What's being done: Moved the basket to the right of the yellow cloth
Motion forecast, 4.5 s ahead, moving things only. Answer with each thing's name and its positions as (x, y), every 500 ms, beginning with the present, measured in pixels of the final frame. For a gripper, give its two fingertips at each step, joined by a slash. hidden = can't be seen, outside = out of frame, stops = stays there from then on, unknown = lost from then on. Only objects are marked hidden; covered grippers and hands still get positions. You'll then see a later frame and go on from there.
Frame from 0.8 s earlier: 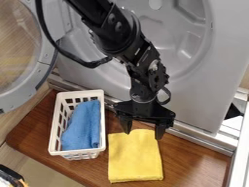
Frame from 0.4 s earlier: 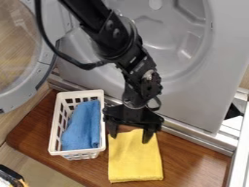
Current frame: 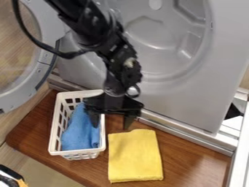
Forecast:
white plastic basket: (78, 125) (78, 125) (79, 125) (77, 124) (74, 121) (110, 132) (144, 145) (164, 153) (168, 156) (176, 159)
blue cloth: (82, 127) (83, 128) (83, 129) (82, 128) (79, 125) (114, 136) (149, 151) (167, 160) (170, 163) (175, 164)
black robot gripper: (96, 127)/(126, 129) (97, 129)/(119, 131) (98, 131)/(112, 132) (96, 128)/(106, 128) (92, 121)/(101, 119) (129, 131)/(139, 130) (165, 150)/(175, 150) (178, 160)/(197, 161) (172, 159)/(203, 164) (174, 152)/(210, 157)

